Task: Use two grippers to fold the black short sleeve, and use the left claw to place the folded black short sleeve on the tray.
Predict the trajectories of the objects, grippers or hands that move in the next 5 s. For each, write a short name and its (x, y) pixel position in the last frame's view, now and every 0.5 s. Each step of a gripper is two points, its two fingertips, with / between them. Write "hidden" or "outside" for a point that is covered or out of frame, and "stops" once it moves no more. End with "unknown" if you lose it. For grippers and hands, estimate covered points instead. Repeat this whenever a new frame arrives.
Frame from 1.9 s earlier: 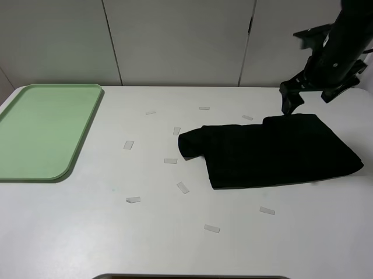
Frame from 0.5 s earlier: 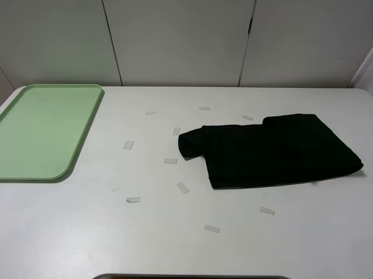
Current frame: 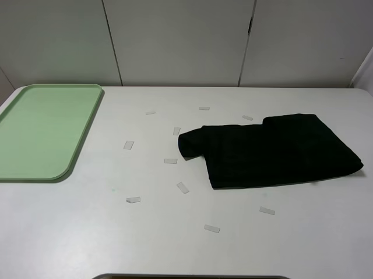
left gripper: outside outside outside outside outside outside outside (101, 124)/(144, 116) (159, 138)/(200, 128) (185, 153)/(220, 142) (204, 153)/(220, 147)

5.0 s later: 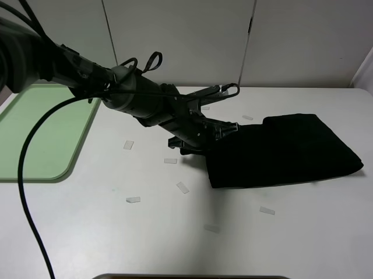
black short-sleeve shirt: (275, 152) (271, 151) (259, 148) (217, 145) (166, 140) (151, 142) (166, 149) (178, 152) (182, 153) (182, 148) (186, 139)
left gripper: (206, 153)/(220, 147) (205, 145)/(214, 141) (196, 135)/(201, 132) (159, 119)/(164, 117) (114, 106)/(120, 104) (118, 105)/(124, 103) (158, 119)/(163, 118) (182, 128)/(195, 127) (179, 123)/(222, 125) (187, 100)/(232, 103) (196, 83)/(244, 88)

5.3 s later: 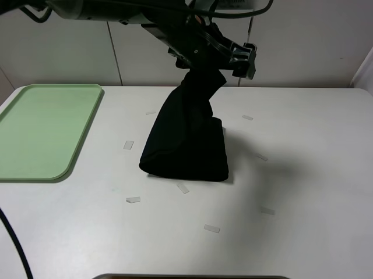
black short-sleeve shirt: (188, 134) (185, 142) (185, 142) (185, 143) (185, 145) (188, 144) (193, 143) stops
left gripper: (202, 73)/(250, 79) (212, 57)/(261, 63) (196, 80)/(242, 90) (195, 108)/(239, 119) (194, 137)/(235, 147) (197, 141)/(238, 151) (198, 125)/(239, 131) (169, 109)/(211, 111) (134, 125)/(175, 123) (124, 138)/(164, 134) (131, 143)/(170, 137)

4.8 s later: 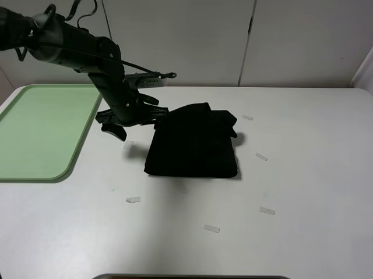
black short-sleeve shirt: (193, 142) (196, 142) (200, 141) (186, 143) (172, 144) (136, 140) (93, 134) (55, 128) (34, 126) (28, 126) (26, 129)
left gripper: (125, 141)/(165, 135) (137, 145)/(175, 138) (150, 145)/(173, 140) (143, 142)/(158, 138) (135, 138)/(143, 135) (100, 130)/(106, 128) (57, 121)/(63, 119) (16, 117)/(21, 115) (0, 119)/(0, 117) (0, 120)/(0, 118) (0, 122)/(14, 117)

